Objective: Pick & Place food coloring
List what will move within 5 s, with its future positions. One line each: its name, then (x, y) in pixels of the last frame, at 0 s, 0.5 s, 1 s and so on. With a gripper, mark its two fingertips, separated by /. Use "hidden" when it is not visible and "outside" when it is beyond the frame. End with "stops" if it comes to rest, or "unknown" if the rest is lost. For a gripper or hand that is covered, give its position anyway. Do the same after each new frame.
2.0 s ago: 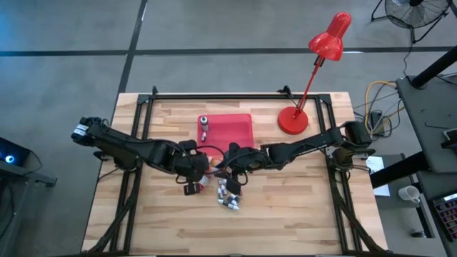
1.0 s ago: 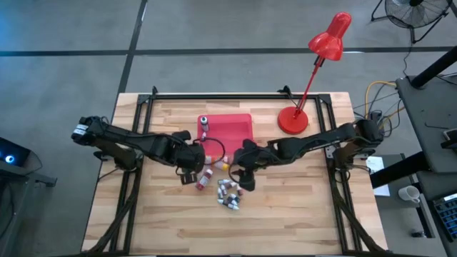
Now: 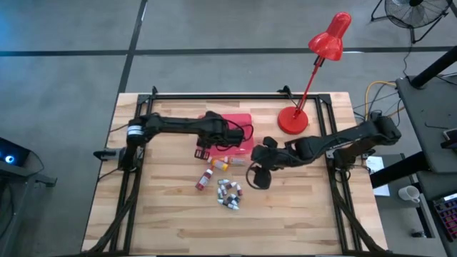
robot's left gripper: (204, 133)/(203, 137) (205, 137)/(204, 141) (204, 140)/(203, 145) (207, 137)/(204, 144) (213, 145)/(211, 153) (207, 164)/(210, 171) (208, 170)/(213, 175) (208, 169)/(213, 174) (209, 170)/(212, 173) (212, 166)/(214, 169) (209, 157)/(211, 160)
robot's right gripper: (250, 168)/(252, 161) (260, 165)/(263, 158) (260, 165)/(263, 158) (259, 164)/(262, 156) (258, 164)/(261, 157) (258, 164)/(261, 157) (259, 165)/(262, 158) (260, 165)/(263, 158) (260, 165)/(263, 158) (258, 165)/(261, 158) (247, 166)/(247, 157)

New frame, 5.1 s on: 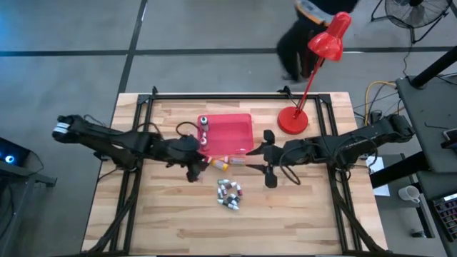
large dark red food coloring bottle: (201, 171) (208, 178) (214, 187) (220, 188) (226, 184) (228, 183) (228, 183) (230, 183) (233, 183) (238, 171) (237, 171)
small red food coloring bottle: (239, 190) (239, 190) (239, 190) (239, 190) (239, 190) (239, 190) (239, 190) (239, 190) (239, 190) (280, 233) hidden
robot's left gripper: (208, 159)/(209, 162) (215, 166)/(215, 169) (222, 181)/(221, 184) (226, 181)/(225, 185) (231, 181)/(230, 184) (232, 180)/(231, 183) (233, 178)/(231, 183) (232, 174)/(231, 179) (222, 166)/(222, 170) (206, 155)/(207, 159) (197, 162)/(199, 165)
robot's right gripper: (246, 165)/(246, 155) (239, 175)/(237, 166) (229, 179)/(226, 172) (230, 183)/(225, 174) (230, 182)/(226, 176) (232, 182)/(230, 178) (232, 180)/(231, 179) (233, 180)/(232, 178) (236, 179)/(235, 178) (236, 157)/(236, 156) (256, 166)/(255, 165)

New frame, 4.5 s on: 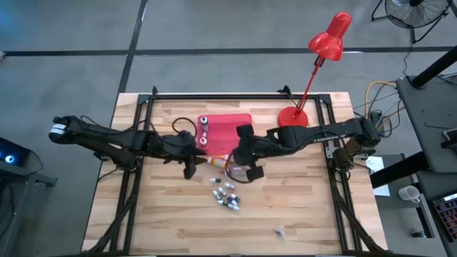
large dark red food coloring bottle: (238, 171) (237, 171) (234, 172) (232, 174) (229, 175) (228, 175) (226, 175) (220, 167) (218, 167) stops
robot's left gripper: (206, 155)/(207, 159) (197, 162)/(199, 165) (196, 164)/(198, 167) (196, 166)/(198, 169) (196, 168)/(197, 171) (195, 168)/(197, 171) (195, 168)/(197, 171) (208, 161)/(209, 164) (215, 165)/(216, 169) (213, 157)/(214, 161) (213, 157)/(214, 162)
robot's right gripper: (236, 157)/(236, 156) (256, 166)/(255, 165) (264, 180)/(264, 178) (242, 174)/(241, 168) (236, 177)/(233, 166) (235, 177)/(233, 168) (234, 178)/(233, 174) (223, 173)/(223, 168) (221, 171)/(222, 166) stops

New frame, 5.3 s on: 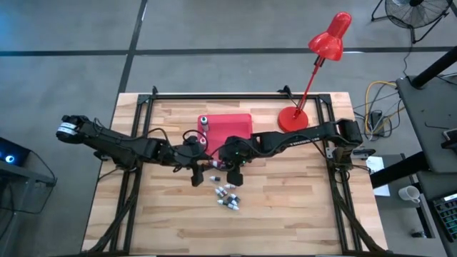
large dark red food coloring bottle: (218, 165) (218, 165) (218, 164) (218, 164) (217, 168) (215, 173) (210, 173) (211, 169) (211, 170) (211, 171) (204, 167)
small green food coloring bottle: (215, 178) (215, 178) (215, 178) (215, 178) hidden hidden (154, 179) (157, 182) stops
robot's left gripper: (213, 159)/(214, 165) (213, 160)/(215, 168) (215, 162)/(216, 168) (216, 162)/(217, 166) (218, 159)/(219, 163) (215, 159)/(216, 162) (200, 165)/(201, 170) (202, 164)/(202, 170) (205, 165)/(205, 170) (206, 169)/(206, 172) (195, 166)/(195, 170)
robot's right gripper: (220, 171)/(221, 166) (220, 170)/(220, 165) (219, 169)/(219, 165) (220, 169)/(220, 165) (221, 171)/(221, 164) (220, 171)/(220, 163) (224, 171)/(224, 165) (224, 172)/(224, 164) (225, 172)/(225, 165) (225, 170)/(225, 163) (230, 171)/(230, 165)

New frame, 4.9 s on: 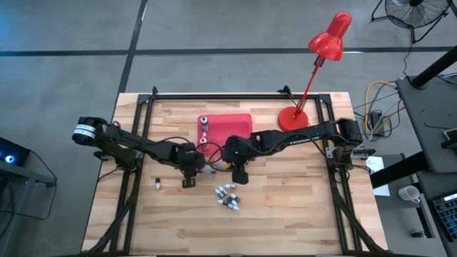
large dark red food coloring bottle: (207, 168) (206, 147) (215, 137) (226, 133) (228, 133) (225, 138) (223, 143) (227, 144) stops
robot's left gripper: (198, 168)/(198, 171) (198, 145)/(198, 149) (200, 136)/(202, 138) (219, 134)/(222, 135) (223, 138)/(227, 137) (219, 146)/(223, 146) (219, 144)/(224, 144) (219, 142)/(228, 141) (217, 127)/(225, 131) (181, 147)/(191, 151) (163, 174)/(173, 174)
robot's right gripper: (227, 170)/(227, 163) (246, 170)/(246, 166) (255, 163)/(256, 160) (260, 161)/(261, 158) (261, 162)/(262, 159) (261, 162)/(262, 159) (260, 161)/(260, 157) (259, 162)/(260, 156) (258, 162)/(259, 155) (255, 159)/(256, 153) (252, 156)/(253, 149)

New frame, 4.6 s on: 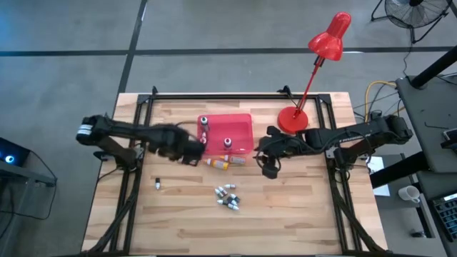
small green food coloring bottle: (158, 183) (158, 183) (158, 183) (158, 183) (158, 183) hidden hidden hidden (215, 136) stops
robot's left gripper: (174, 153)/(184, 157) (159, 176)/(170, 176) (154, 183)/(164, 183) (155, 182)/(164, 182) (157, 184)/(162, 184) (160, 182)/(161, 182) (195, 146)/(197, 147) (211, 120)/(212, 120) (212, 130)/(216, 132) (212, 123)/(217, 127) (194, 128)/(200, 132)
robot's right gripper: (254, 158)/(254, 151) (252, 155)/(253, 149) (252, 154)/(253, 148) (253, 155)/(255, 149) (252, 152)/(254, 147) (253, 151)/(254, 146) (253, 151)/(254, 147) (253, 151)/(254, 147) (253, 153)/(254, 147) (252, 168)/(253, 158) (247, 172)/(248, 163)

